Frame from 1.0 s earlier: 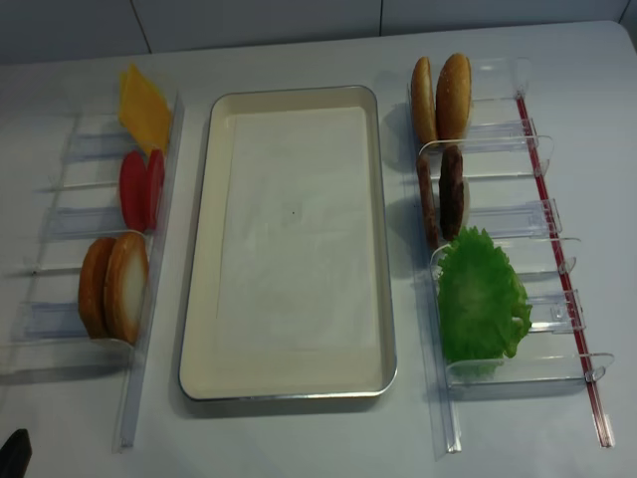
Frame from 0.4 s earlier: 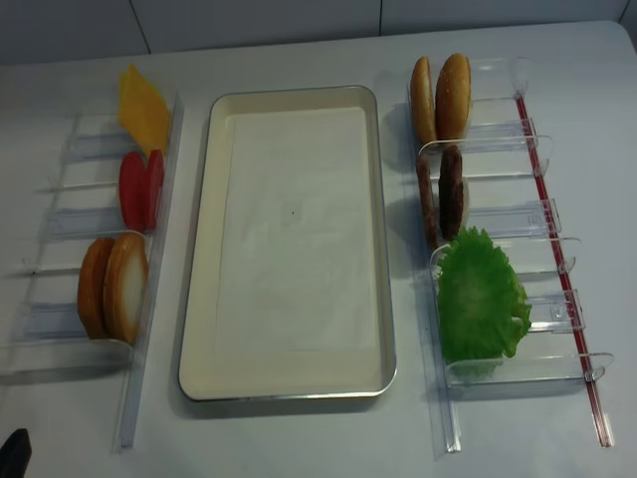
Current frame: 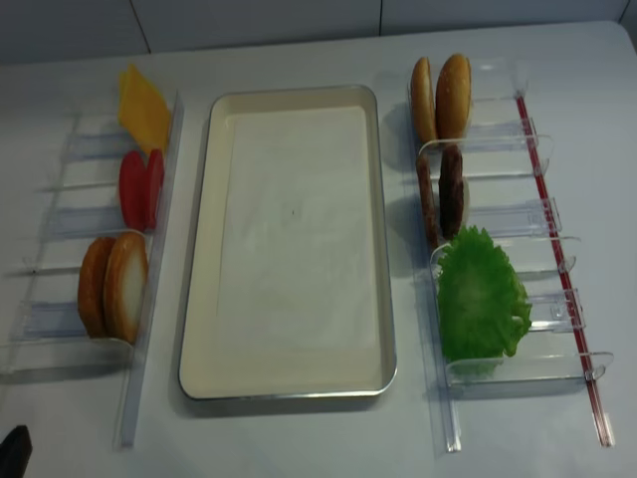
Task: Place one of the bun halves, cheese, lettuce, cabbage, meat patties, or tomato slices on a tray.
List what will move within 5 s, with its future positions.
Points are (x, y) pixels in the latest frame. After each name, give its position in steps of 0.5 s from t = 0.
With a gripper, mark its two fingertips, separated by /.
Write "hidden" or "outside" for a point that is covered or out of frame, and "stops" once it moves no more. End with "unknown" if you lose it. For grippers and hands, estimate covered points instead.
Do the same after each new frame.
bun half with pale cut face: (126, 287) (126, 287) (126, 287) (126, 287) (126, 287) (126, 287) (126, 287) (125, 287) (123, 283) (162, 260) (247, 254)
brown bun half: (99, 288) (99, 288) (99, 288) (99, 288) (99, 288) (98, 288) (97, 289) (97, 289) (107, 289) (115, 289) (116, 289)
black gripper: (0, 423)/(24, 426) (25, 454)/(59, 441) (48, 366)/(83, 350) (76, 300)/(111, 285) (98, 294)/(132, 286) (108, 291)/(141, 287) (106, 286)/(137, 285) (109, 288)/(129, 290) (106, 283)/(122, 285) (143, 267)/(157, 264) (230, 263)/(241, 257)

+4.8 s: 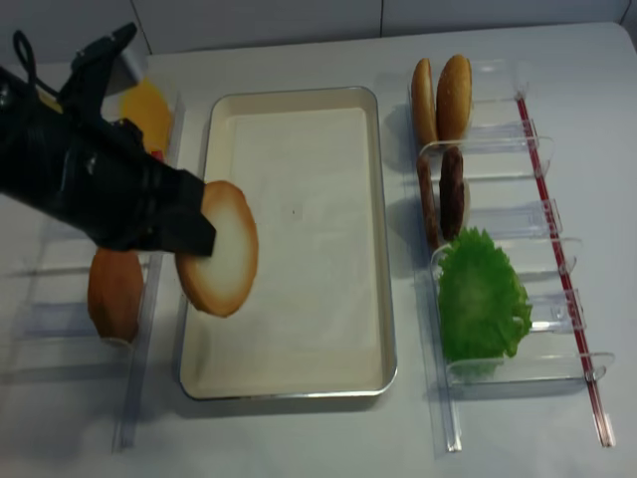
bun half with pale cut face: (217, 248) (292, 262) (305, 280) (301, 282) (298, 284) stops
black gripper: (199, 259)/(211, 253) (276, 269)/(287, 263) (289, 282)/(300, 278) (267, 264)/(288, 261) (246, 247)/(276, 244) (198, 246)/(234, 243) (117, 267)/(153, 262) (64, 415)/(102, 406) (37, 454)/(75, 460) (26, 433)/(64, 454) (24, 429)/(62, 452)

